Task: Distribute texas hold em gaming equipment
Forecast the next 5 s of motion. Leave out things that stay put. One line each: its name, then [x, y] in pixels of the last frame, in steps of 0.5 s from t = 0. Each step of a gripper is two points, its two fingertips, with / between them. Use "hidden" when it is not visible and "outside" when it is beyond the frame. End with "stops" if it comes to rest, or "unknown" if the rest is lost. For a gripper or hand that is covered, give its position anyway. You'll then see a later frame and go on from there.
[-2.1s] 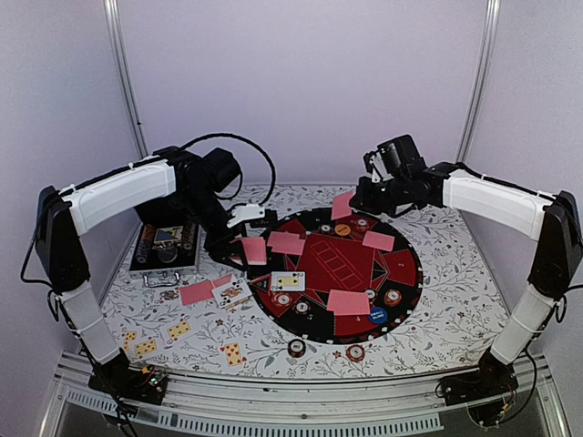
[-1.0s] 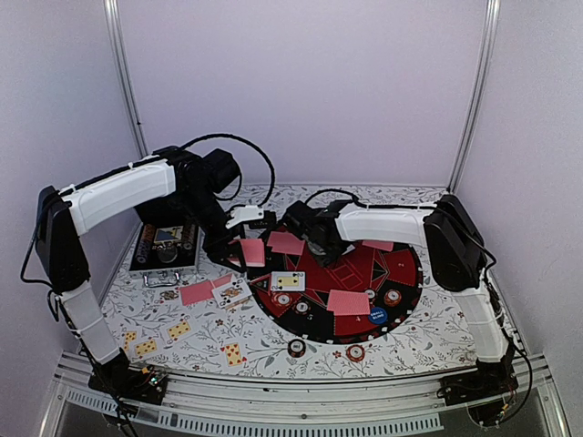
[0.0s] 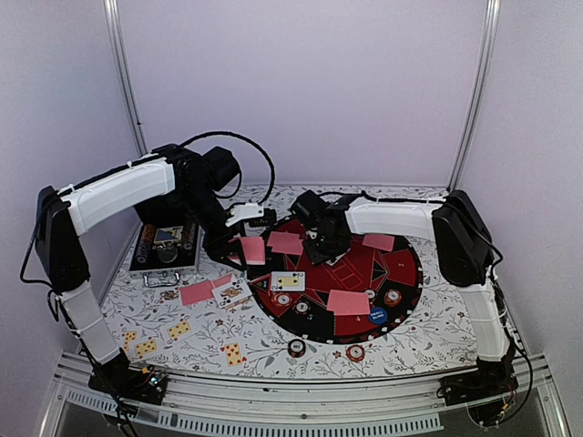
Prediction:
red-backed ace playing card: [251, 249] [250, 249] [251, 247] [251, 247] [253, 247] [255, 248] [257, 248] [259, 248] [263, 247] [291, 236] [334, 219]
robot's right gripper: [316, 258]/[332, 250] [305, 234]/[323, 241] [261, 239]/[273, 255] [242, 241]/[252, 260] [230, 247]/[238, 265] [250, 246]/[253, 259] [261, 247]/[262, 253] [266, 246]/[267, 250] [270, 248]/[271, 248] [293, 239]/[293, 239] [343, 216]/[344, 216]

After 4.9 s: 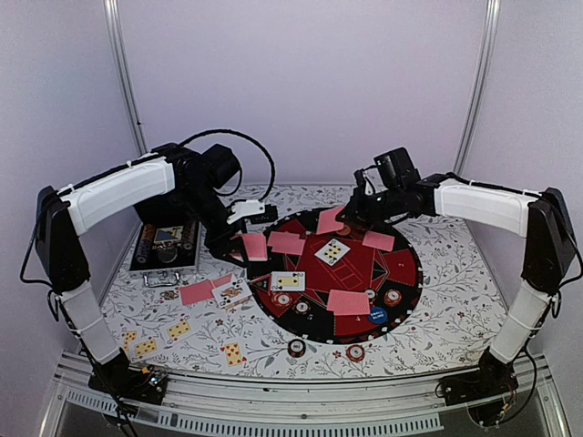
red-backed ace playing card: [332, 219] [347, 217] [342, 249] [341, 255] stops
red-backed black-pip playing card: [251, 246] [251, 246] [251, 246] [251, 245] [251, 244] [251, 244] [251, 244] [253, 244] [256, 244] [259, 245] [267, 244]
robot's right gripper: [337, 219]/[338, 220] [352, 217]/[353, 217] [342, 249]/[344, 248] [326, 261]/[338, 255] [314, 253]/[335, 251] [277, 223]/[294, 236] [251, 245]/[264, 262] [237, 244]/[246, 264] [246, 245]/[251, 262] [258, 244]/[261, 255] [278, 239]/[278, 240]

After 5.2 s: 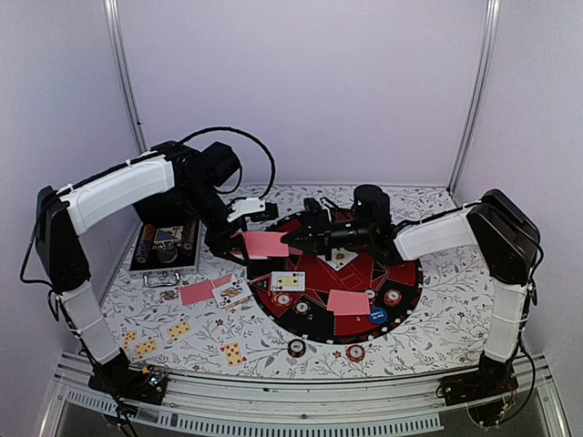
red-backed black-pip playing card: [271, 244] [330, 218] [366, 226] [344, 250] [343, 258] stops
red-backed playing card: [251, 244] [251, 244] [251, 246] [251, 246] [251, 246] [251, 246] [251, 245] [251, 243] [251, 242] [255, 242] [264, 241]
robot's right gripper: [285, 239]/[285, 240] [340, 205]/[340, 206] [369, 215]/[370, 215] [347, 244]/[347, 244] [330, 259]/[333, 258] [323, 265]/[333, 261] [305, 239]/[327, 241] [262, 239]/[277, 253] [246, 244]/[256, 261] [243, 246]/[250, 262] [256, 243]/[260, 255]

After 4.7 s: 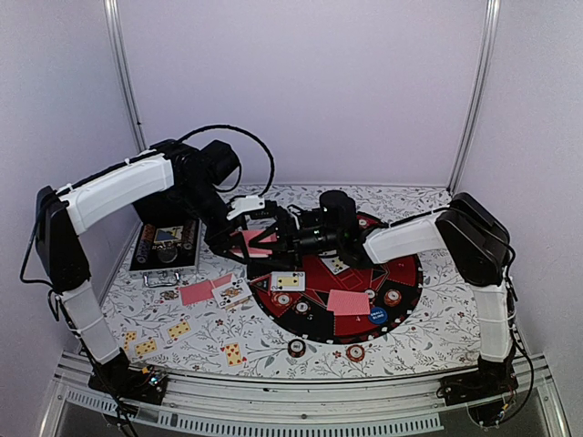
red-backed playing card: [260, 241] [268, 241] [288, 245] [313, 251] [338, 257] [343, 262] stops
robot's right gripper: [252, 245]/[257, 259] [262, 244]/[266, 253] [275, 241]/[275, 241] [316, 244]/[316, 244] [343, 251]/[344, 251] [350, 262]/[351, 262] [348, 255]/[358, 261] [344, 231]/[360, 243] [277, 228]/[286, 247] [243, 239]/[253, 259] [245, 243]/[251, 261]

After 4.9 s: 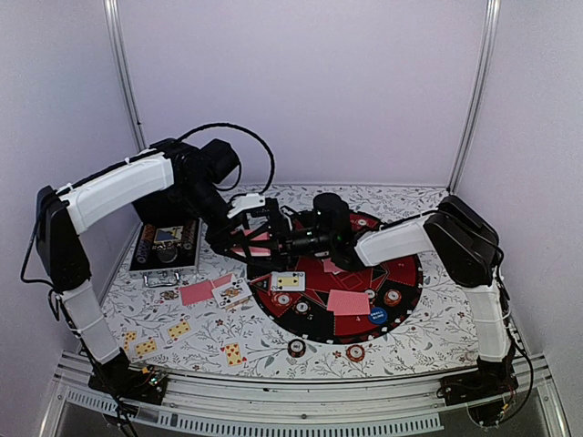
red-backed playing card: [254, 241] [264, 240] [285, 243] [315, 241] [346, 253] [349, 255] [351, 256] [353, 260] stops
red-backed card deck: [253, 242] [252, 241] [251, 242] [247, 249] [245, 251] [244, 252] [243, 253] [238, 259] [227, 265] [217, 271] [218, 278]
robot's left gripper: [249, 244]/[249, 260] [247, 243]/[247, 259] [247, 243]/[247, 259] [243, 251]/[243, 267] [242, 253]/[242, 268] [240, 254]/[241, 269] [240, 254]/[240, 269] [234, 260]/[235, 275] [210, 274]/[213, 287] [207, 273]/[212, 287] [217, 279]/[221, 292]
robot's right gripper: [245, 243]/[251, 261] [259, 240]/[262, 251] [284, 244]/[284, 245] [320, 241]/[320, 241] [349, 251]/[350, 251] [350, 253]/[351, 254] [355, 255]/[356, 256] [356, 253]/[367, 259] [367, 223]/[386, 234] [374, 242]/[393, 254] [376, 240]/[396, 252]

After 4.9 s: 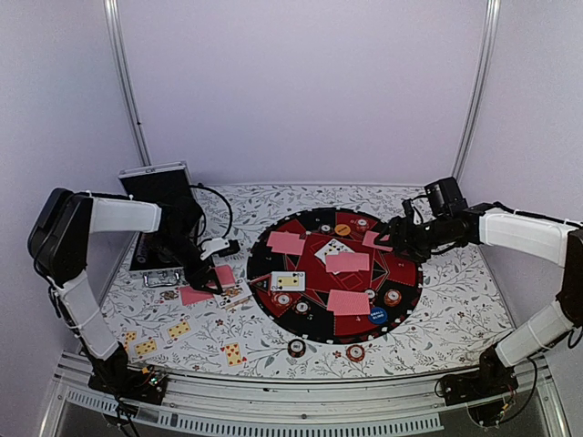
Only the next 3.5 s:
robot's left gripper: [216, 278]/[220, 291] [215, 270]/[223, 291] [188, 223]/[203, 245] [158, 217]/[181, 230] [161, 220]/[184, 231] [158, 221]/[182, 231] [149, 231]/[176, 239] [145, 224]/[173, 231]
robot's right gripper: [376, 241]/[395, 253] [380, 240]/[402, 253] [407, 226]/[439, 237] [455, 225]/[487, 237] [461, 223]/[492, 233] [449, 225]/[481, 229] stops

